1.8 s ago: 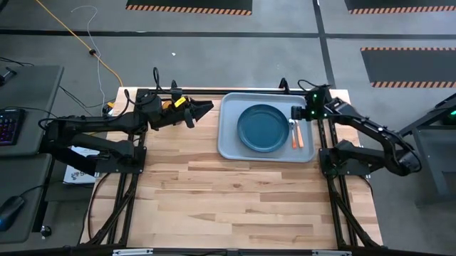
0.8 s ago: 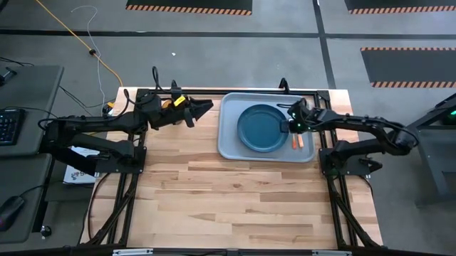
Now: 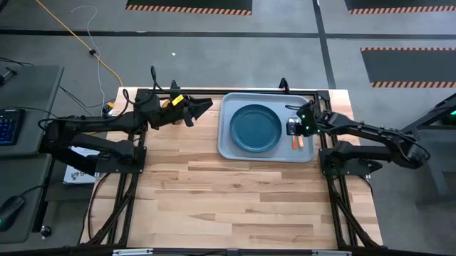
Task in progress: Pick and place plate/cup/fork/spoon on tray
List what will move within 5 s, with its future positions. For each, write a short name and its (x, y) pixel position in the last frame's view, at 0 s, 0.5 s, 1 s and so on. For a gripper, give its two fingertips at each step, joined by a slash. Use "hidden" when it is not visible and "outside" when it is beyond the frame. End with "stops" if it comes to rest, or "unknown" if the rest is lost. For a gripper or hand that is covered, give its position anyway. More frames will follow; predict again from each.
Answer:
spoon with orange handle: (293, 133) (287, 128) (280, 123) (274, 119) (262, 131) (249, 142) (239, 141) (232, 138) (231, 142) (239, 142) (256, 137)
robot's left gripper: (212, 100)/(213, 102) (212, 99)/(213, 102) (212, 99)/(213, 102) (212, 99)/(213, 102) (240, 115)/(240, 123) (245, 124)/(244, 132) (237, 126)/(237, 126) (217, 120)/(217, 120) (224, 129)/(224, 129) (226, 129)/(226, 129) (219, 120)/(221, 123)
robot's right gripper: (292, 131)/(296, 131) (289, 131)/(296, 132) (292, 134)/(293, 134) (273, 124)/(273, 124) (259, 133)/(259, 133) (245, 146)/(245, 146) (244, 146)/(244, 146) (240, 140)/(240, 137) (229, 138)/(232, 132) (226, 137)/(228, 134) (243, 133)/(243, 133)

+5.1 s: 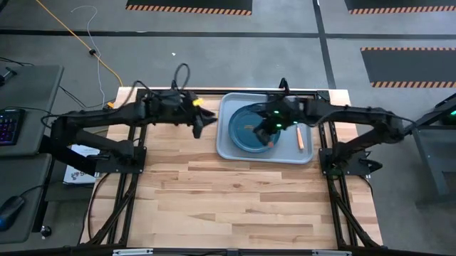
spoon with orange handle: (259, 136) (286, 133) (286, 133) (286, 133) (288, 128) stops
amber cup: hidden (172, 112) (172, 112) (172, 112) (172, 112) (172, 112) (172, 112) (172, 112) (172, 112) (172, 112) (196, 101)
robot's left gripper: (215, 114)/(217, 119) (206, 99)/(208, 104) (208, 98)/(210, 103) (208, 98)/(210, 103) (208, 98)/(210, 103) (208, 98)/(210, 103) (197, 93)/(200, 99) (177, 102)/(185, 108) (173, 104)/(183, 109) (172, 113)/(181, 117) (192, 100)/(192, 100)
robot's right gripper: (252, 132)/(253, 132) (284, 127)/(284, 127) (288, 124)/(288, 124) (284, 126)/(284, 126) (286, 121)/(288, 122) (287, 116)/(291, 119) (281, 100)/(281, 101) (273, 106)/(275, 104) (270, 108)/(272, 106) stops

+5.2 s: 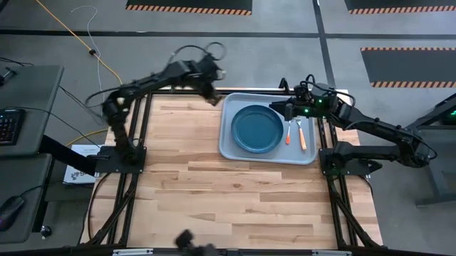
spoon with orange handle: (289, 128) (289, 128) (285, 127) (282, 125) stops
fork with peach handle: (301, 134) (301, 134) (297, 132) (294, 130) stops
amber cup: (211, 94) (232, 96) (226, 100) stops
robot's left gripper: (211, 94)/(211, 94) (239, 98)/(239, 98) (229, 102)/(229, 102) (227, 102)/(228, 104) (231, 94)/(235, 100) (242, 93)/(246, 99) (203, 119)/(203, 119) (181, 133)/(181, 133) (174, 140)/(174, 140) stops
robot's right gripper: (270, 106)/(272, 104) (270, 102)/(272, 100) (270, 101)/(272, 100) (270, 100)/(272, 98) (270, 100)/(272, 98) (277, 96)/(278, 94) (278, 105)/(278, 102) (279, 110)/(278, 110) (280, 113)/(280, 113) (283, 114)/(283, 114) (282, 119)/(282, 119)

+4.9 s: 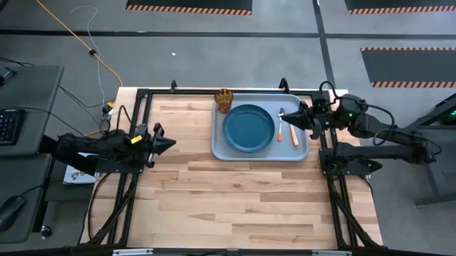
robot's right gripper: (282, 118)/(282, 118) (282, 127)/(282, 127) (301, 135)/(301, 135) (295, 146)/(295, 146) (291, 148)/(291, 148) (285, 151)/(285, 151) stops

